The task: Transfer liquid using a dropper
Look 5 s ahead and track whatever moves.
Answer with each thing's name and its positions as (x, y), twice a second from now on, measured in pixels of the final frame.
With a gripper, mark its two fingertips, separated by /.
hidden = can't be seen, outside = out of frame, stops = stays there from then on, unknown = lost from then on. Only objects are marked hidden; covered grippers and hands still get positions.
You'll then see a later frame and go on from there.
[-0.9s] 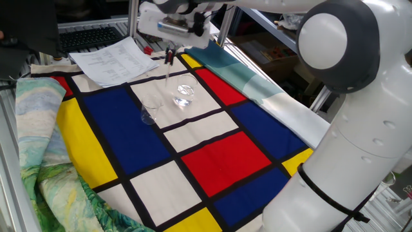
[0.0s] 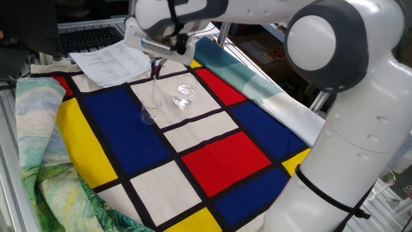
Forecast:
glass dropper with red bulb: (154, 83) (153, 88) (152, 93) (153, 96) (152, 99) (152, 101) (151, 104) (149, 110) stops
gripper: (156, 77)/(155, 76) (154, 83)/(152, 82) (154, 87)/(152, 86) (154, 91)/(152, 90) (154, 94)/(152, 93) (154, 95)/(153, 94) (154, 95)/(153, 94) (154, 95)/(153, 94) (164, 97)/(144, 92) (165, 99)/(140, 94) (165, 99)/(140, 93)

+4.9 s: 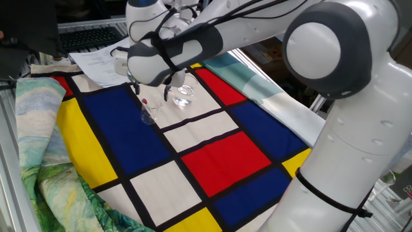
glass dropper with red bulb: (149, 110) (149, 110) (149, 110) (149, 110) (149, 110) (149, 110) (149, 110) (150, 108) (151, 106) (151, 105) (151, 101)
gripper: (165, 99)/(140, 94) (163, 100)/(139, 94) (162, 101)/(137, 96) (161, 103)/(137, 98) (161, 104)/(137, 99) (161, 104)/(137, 99) (161, 104)/(137, 99) (149, 102)/(149, 102) (148, 97)/(148, 97) (149, 95)/(149, 95) (149, 90)/(149, 90)

